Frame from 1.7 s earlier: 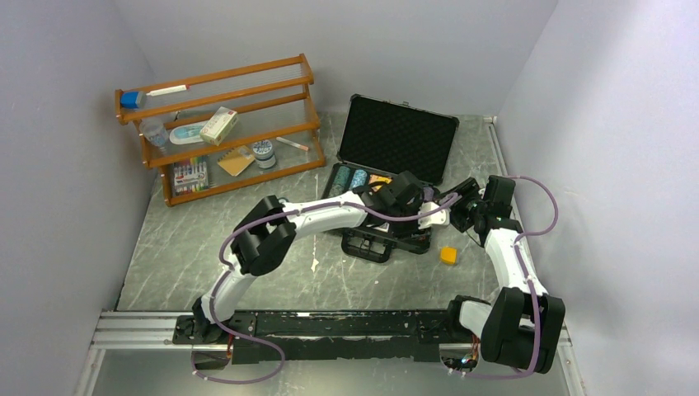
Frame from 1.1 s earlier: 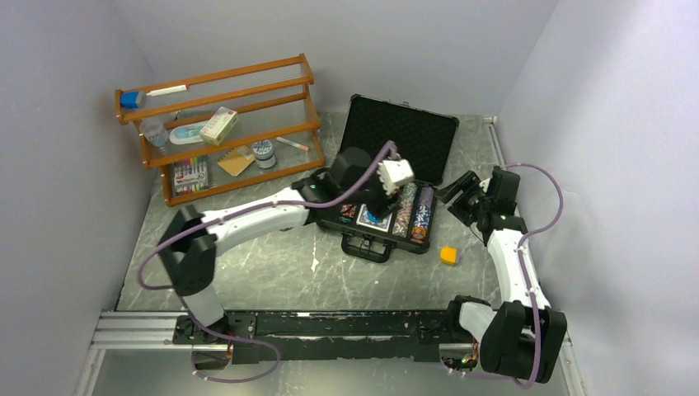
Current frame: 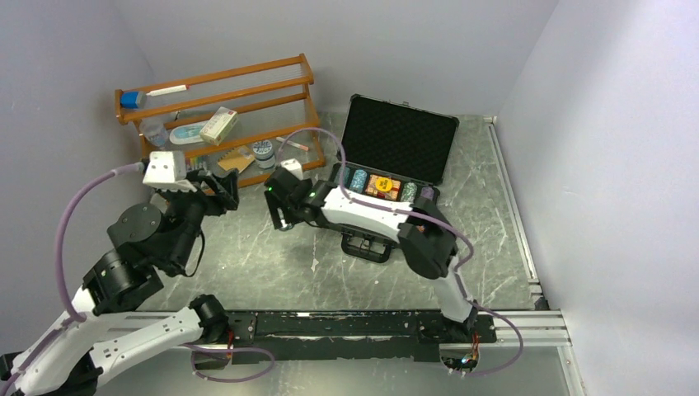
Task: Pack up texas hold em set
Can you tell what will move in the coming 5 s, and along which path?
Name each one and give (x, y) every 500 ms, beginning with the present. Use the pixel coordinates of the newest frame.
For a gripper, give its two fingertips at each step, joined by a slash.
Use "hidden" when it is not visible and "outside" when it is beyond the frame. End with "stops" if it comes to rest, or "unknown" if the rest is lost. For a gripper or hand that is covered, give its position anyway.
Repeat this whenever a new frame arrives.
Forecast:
green poker chip: (284, 223) hidden hidden hidden hidden (287, 234) (288, 241) stops
robot's left gripper: (207, 168)/(238, 169) (191, 177)/(223, 174) (193, 177)/(225, 175) stops
robot's right gripper: (278, 220)/(303, 212) (277, 230)/(301, 222) (278, 223)/(298, 220) (277, 221)/(295, 218) (278, 219)/(294, 216) (281, 235)/(292, 231) (277, 231)/(295, 224) (284, 211)/(299, 205) (278, 215)/(294, 207) stops

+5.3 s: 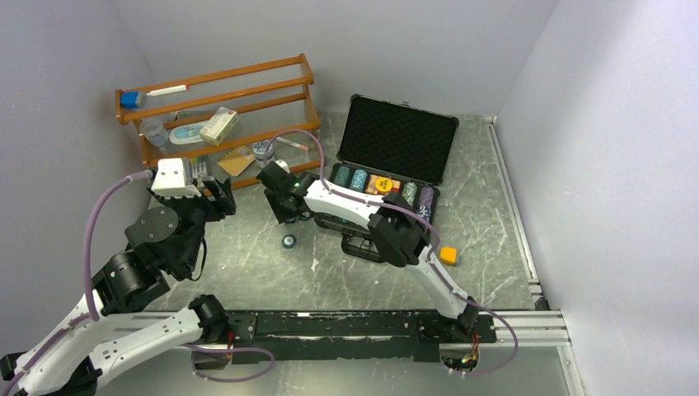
green poker chip: (291, 218) (287, 234) stops
green poker chip: (304, 214) hidden hidden hidden hidden (304, 214) (304, 214) (298, 223) (296, 229) stops
robot's right gripper: (282, 218)/(294, 212) (278, 233)/(290, 227) (280, 238)/(291, 231) (279, 240)/(292, 232) (277, 222)/(295, 214) (301, 205)/(311, 201) (311, 202)/(313, 201) (300, 215)/(302, 213) (287, 223)/(301, 216) (290, 228)/(304, 222) (294, 229)/(304, 225)

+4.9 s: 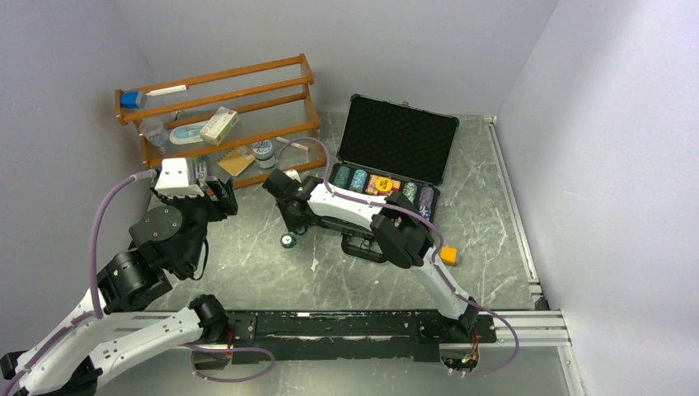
green poker chip: (300, 229) (301, 227) (296, 231) (288, 237) stops
green poker chip: hidden (282, 202) hidden hidden hidden hidden hidden (282, 202) (287, 213) (307, 233) (313, 244)
robot's right gripper: (294, 229)/(304, 225) (296, 227)/(306, 223) (287, 223)/(298, 218) (281, 234)/(292, 229) (277, 238)/(293, 230) (276, 216)/(296, 210) (272, 209)/(291, 203) (272, 199)/(284, 196) (281, 211)/(289, 207) (300, 230)/(308, 226) (307, 252)/(319, 245)

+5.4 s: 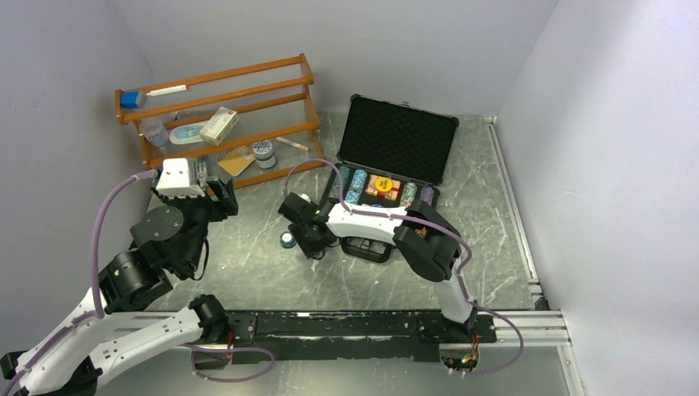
green poker chip: (288, 241) (288, 241) (288, 241) (288, 241) (288, 241) (288, 241) (288, 241) (288, 241) (291, 245) (305, 255) (308, 257)
green poker chip: (287, 240) (287, 240) (287, 240) (287, 240) (287, 240) (287, 240) (287, 240) (287, 240) (291, 244) (305, 254) (308, 256)
green poker chip: (287, 238) (287, 238) (287, 238) (287, 238) (287, 238) (287, 238) (287, 238) (287, 238) (291, 244) (305, 254) (308, 256)
green poker chip: (318, 254) (318, 254) (307, 244) (292, 237) (287, 237) (287, 237) (287, 237) (287, 237) (291, 242) (305, 253) (308, 255)
robot's right gripper: (311, 256)/(322, 249) (312, 255)/(322, 249) (301, 241)/(312, 235) (284, 235)/(295, 229) (279, 236)/(291, 230) (274, 238)/(293, 227) (274, 235)/(291, 226) (278, 237)/(287, 231) (282, 242)/(290, 236) (294, 252)/(301, 246) (295, 260)/(310, 247)

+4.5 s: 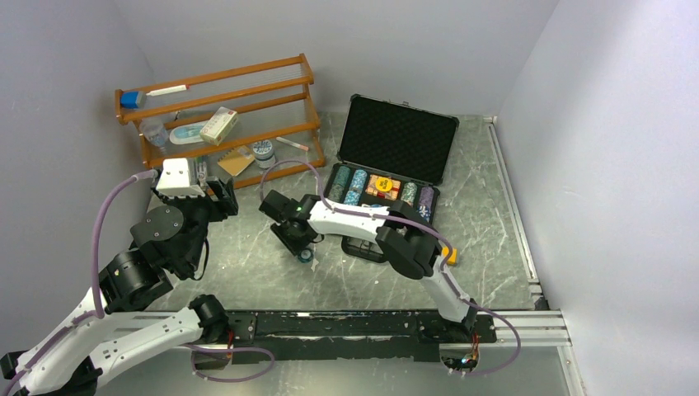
green poker chip: (306, 255) (308, 256) hidden hidden hidden hidden (333, 222) (331, 220) (328, 217) (325, 217) (311, 207)
green poker chip: (306, 255) (308, 256) hidden hidden hidden hidden (333, 222) (331, 220) (328, 217) (325, 217) (311, 207)
green poker chip: (306, 254) (308, 255) hidden hidden hidden hidden (333, 221) (331, 219) (328, 217) (325, 217) (311, 205)
robot's left gripper: (201, 179)/(232, 178) (201, 179)/(232, 178) (200, 180)/(232, 178) (200, 180)/(232, 178) (209, 180)/(241, 179) (248, 204)/(277, 204) (303, 224)/(327, 228) (321, 224)/(333, 223) (328, 216)/(336, 216) (329, 216)/(330, 216) (308, 205)/(309, 205)
robot's right gripper: (295, 253)/(302, 247) (295, 260)/(311, 247) (301, 263)/(315, 250) (303, 261)/(312, 252) (302, 257)/(312, 249) (305, 237)/(317, 234) (324, 211)/(335, 215) (329, 212)/(337, 219) (324, 208)/(332, 216) (325, 204)/(338, 216) (340, 210)/(346, 211)

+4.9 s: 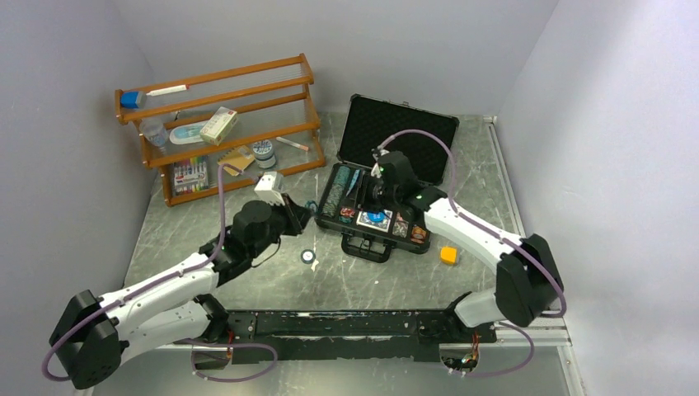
green poker chip: (311, 208) (311, 197) (317, 191) (324, 200) (341, 222) hidden hidden (346, 217) (346, 218) hidden hidden
green poker chip: (311, 208) (311, 197) (317, 191) (324, 199) (341, 221) hidden hidden (346, 216) (346, 217) hidden hidden
green poker chip: (311, 207) (311, 196) (317, 190) (324, 199) (341, 220) hidden hidden (346, 214) (346, 216) hidden hidden
robot's left gripper: (310, 210)/(312, 210) (308, 193)/(310, 194) (313, 195)/(314, 195) (321, 201)/(322, 202) (336, 226)/(337, 227) (348, 224)/(348, 225) (345, 216)/(345, 217) (343, 207)/(343, 215) (336, 179)/(341, 191) (257, 132)/(286, 141) (226, 145)/(264, 149)
robot's right gripper: (342, 204)/(349, 205) (338, 223)/(341, 222) (341, 213)/(345, 213) (339, 211)/(343, 210) (356, 207)/(360, 207) (385, 193)/(390, 195) (388, 194)/(393, 196) (388, 194)/(393, 196) (385, 195)/(392, 198) (319, 215)/(339, 211) (299, 254)/(321, 241)

